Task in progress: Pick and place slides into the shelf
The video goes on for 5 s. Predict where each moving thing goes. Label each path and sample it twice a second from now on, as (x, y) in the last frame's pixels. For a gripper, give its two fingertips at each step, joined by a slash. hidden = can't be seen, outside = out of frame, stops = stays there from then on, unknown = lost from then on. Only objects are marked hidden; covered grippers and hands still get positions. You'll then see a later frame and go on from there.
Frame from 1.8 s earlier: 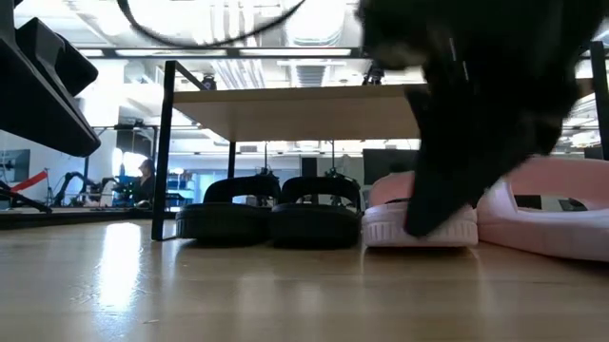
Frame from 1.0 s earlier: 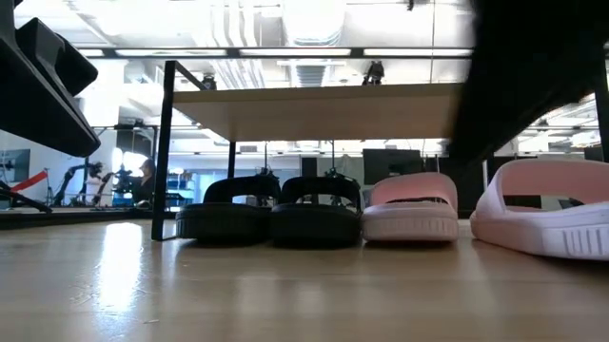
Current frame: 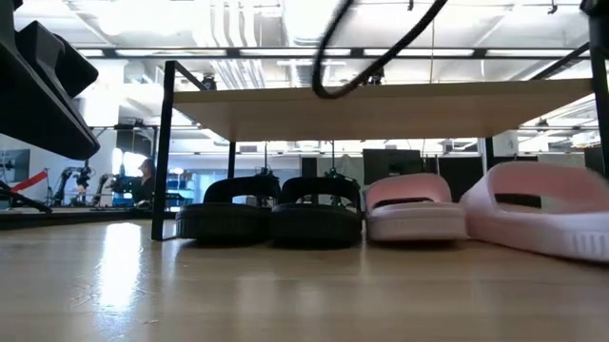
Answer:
pink slide: (544, 211) (531, 209) (501, 208) stops
robot's left gripper: (92, 151)/(92, 151) (92, 151)/(92, 151) (92, 152)/(92, 152) (90, 154)/(90, 154) (99, 155)/(99, 155) (118, 154)/(118, 154) stops
robot's right gripper: outside (590, 223)/(590, 223) (520, 221)/(520, 221) outside outside outside outside outside outside outside outside

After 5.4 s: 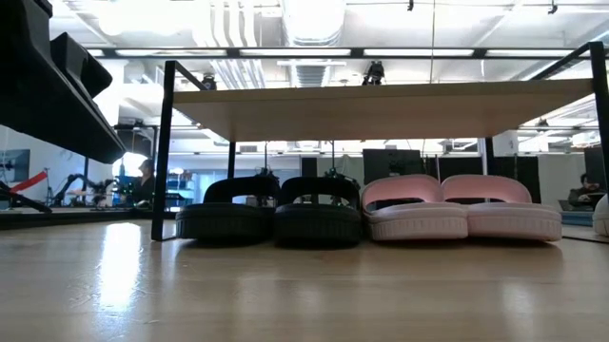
beige slide: hidden (383, 4) (408, 26) (433, 49) (445, 56) stops
robot's left gripper: (121, 154)/(121, 154) (127, 147)/(127, 147) (185, 49)/(185, 49) (190, 66)/(190, 66) (191, 68)/(191, 68) (190, 69)/(190, 69) (188, 72)/(188, 72) (186, 75)/(186, 75) (185, 75)/(185, 75) (182, 80)/(182, 80) (182, 82)/(182, 82)
robot's right gripper: outside outside (406, 77)/(406, 76) (412, 81)/(412, 80) (418, 85)/(421, 80) (400, 35)/(406, 38) outside outside outside outside outside

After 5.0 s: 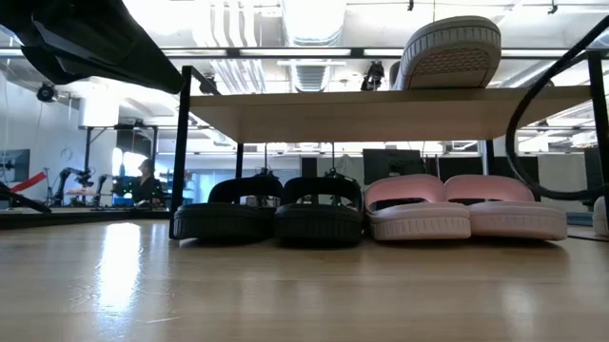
beige slide: (604, 216) hidden hidden hidden (359, 1) (331, 36) (338, 44) (343, 54) (355, 61) stops
robot's right gripper: outside outside outside outside outside (346, 44)/(346, 43) (354, 64)/(354, 64) (358, 82)/(358, 82) (359, 85)/(363, 78) (385, 46)/(392, 46) (501, 7)/(510, 16)

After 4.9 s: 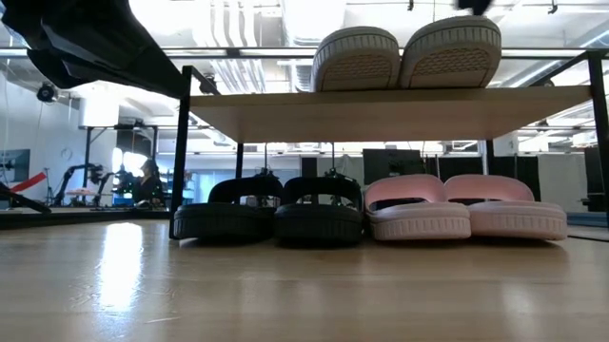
beige slide: (446, 55) (446, 55) (446, 55) (434, 57) (418, 59) (409, 60) stops
beige slide: (355, 61) (355, 61) (355, 61) (344, 62) (329, 64) (321, 65) stops
robot's left gripper: (187, 88)/(187, 88) (187, 88)/(187, 88) (187, 88)/(187, 88) (187, 88)/(187, 88) (187, 88)/(187, 88) outside outside outside outside outside (172, 58)/(172, 58)
robot's right gripper: (466, 10)/(477, 21) (547, 74)/(547, 74) (509, 93)/(509, 93) (463, 102)/(464, 102) (475, 102)/(476, 102) outside outside outside outside outside outside

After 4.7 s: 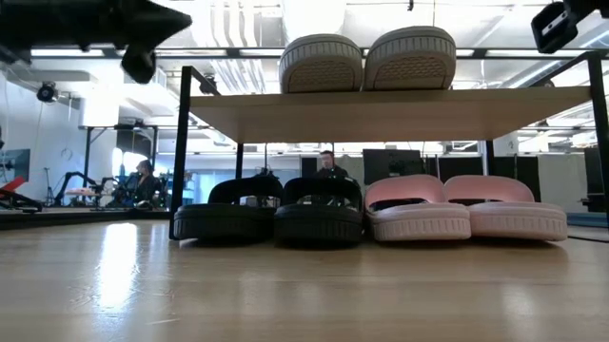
robot's left gripper: (191, 4)/(191, 4) (166, 60)/(166, 60) (160, 82)/(160, 82) (159, 78)/(159, 78) (159, 78)/(159, 78) (159, 78)/(159, 78) (159, 78)/(159, 78) stops
robot's right gripper: outside outside outside (504, 27)/(503, 27) (505, 22)/(504, 23) (499, 49)/(498, 49) (493, 57)/(493, 57) (483, 66)/(482, 66) stops

